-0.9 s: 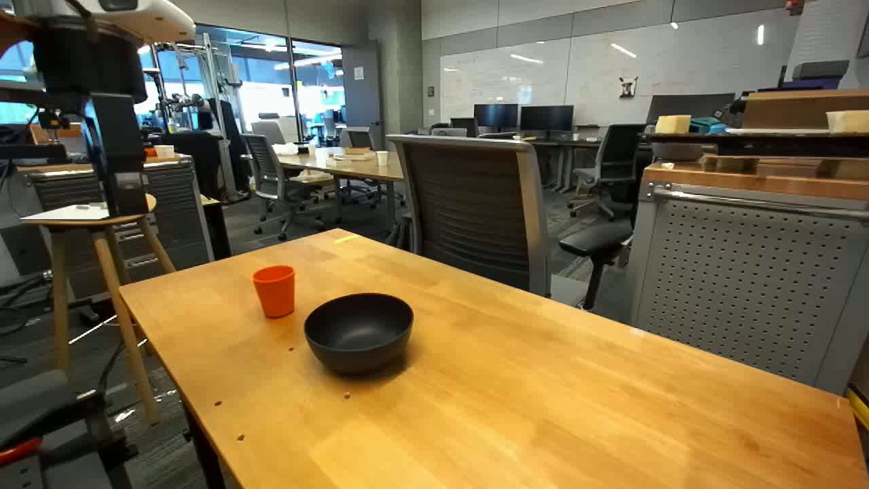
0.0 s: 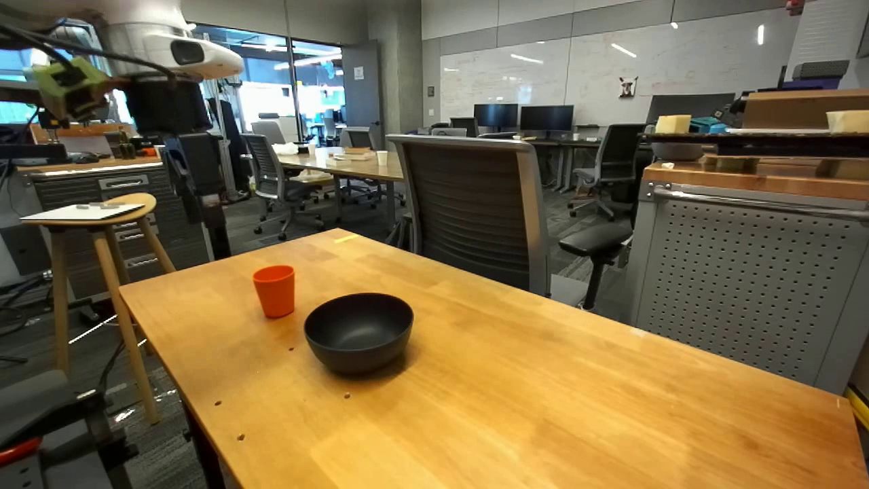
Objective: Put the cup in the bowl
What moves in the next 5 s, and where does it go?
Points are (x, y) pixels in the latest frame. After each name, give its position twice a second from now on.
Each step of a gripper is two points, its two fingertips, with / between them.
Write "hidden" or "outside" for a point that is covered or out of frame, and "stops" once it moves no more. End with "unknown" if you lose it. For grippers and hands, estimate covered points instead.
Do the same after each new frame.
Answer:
orange cup: (274, 292) (274, 292) (278, 291) (283, 291) (285, 287) (295, 271) (316, 261) (340, 293) (357, 315) (362, 320) (360, 322)
gripper: (214, 225)/(197, 223) (276, 250)/(254, 244) (315, 282)/(292, 273) (303, 294)/(287, 281) (292, 299)/(287, 293) (299, 274)/(298, 273) (318, 256)/(318, 256) (337, 292)/(337, 291) (363, 327)/(363, 324) (356, 289)/(349, 275) (311, 211)/(302, 204)

